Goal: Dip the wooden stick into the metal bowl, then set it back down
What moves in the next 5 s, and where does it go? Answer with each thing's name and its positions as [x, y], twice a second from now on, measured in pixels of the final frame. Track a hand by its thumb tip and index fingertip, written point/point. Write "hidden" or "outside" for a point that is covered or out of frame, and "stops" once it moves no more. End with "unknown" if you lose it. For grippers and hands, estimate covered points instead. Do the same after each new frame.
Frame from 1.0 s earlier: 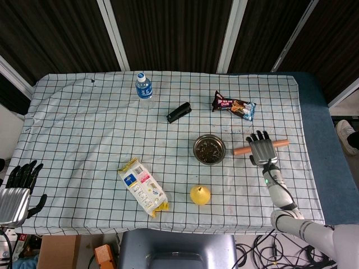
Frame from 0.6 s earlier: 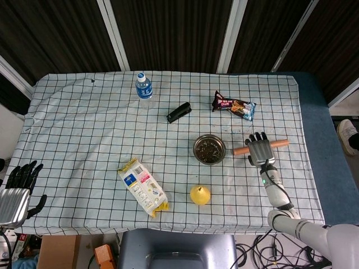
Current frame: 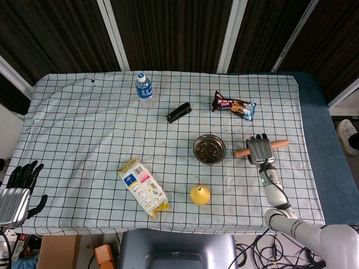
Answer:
wooden stick: [261, 149] [259, 145] [260, 143] [279, 146] [282, 150] [281, 145] [280, 143] [280, 140] [237, 131] [214, 137] [211, 142]
left robot hand: [46, 196]/[43, 165] [44, 196]/[41, 165] [42, 195]/[37, 164] [42, 194]/[38, 164] [43, 195]/[39, 164] [44, 194]/[40, 163] [43, 193]/[38, 163] [42, 193]/[38, 163] [42, 193]/[37, 162] stops
right robot hand: [249, 155]/[247, 141] [248, 144]/[251, 137] [256, 140]/[261, 134] [270, 142]/[271, 142] [278, 139]/[277, 140] [278, 131]/[277, 124] [277, 138]/[275, 130] [277, 133]/[275, 134] [228, 131]/[227, 128] [204, 136]/[203, 133] [202, 141]/[200, 138]

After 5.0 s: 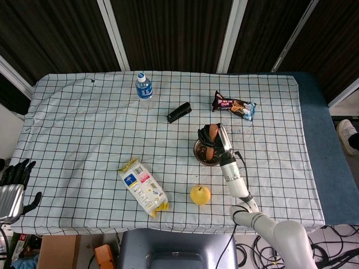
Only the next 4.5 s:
wooden stick: [211, 142] [211, 138] [213, 139] [213, 140] [222, 126] [269, 146] [277, 158] [272, 159] [266, 147] [266, 147]
right robot hand: [202, 141]/[200, 138] [202, 137]/[200, 134] [204, 138]/[203, 135] [204, 138]/[202, 136] [209, 133]/[208, 129] [244, 151]/[244, 147] [252, 161]/[252, 156] [251, 163]/[251, 150] [246, 165]/[249, 141] [246, 173]/[251, 142]

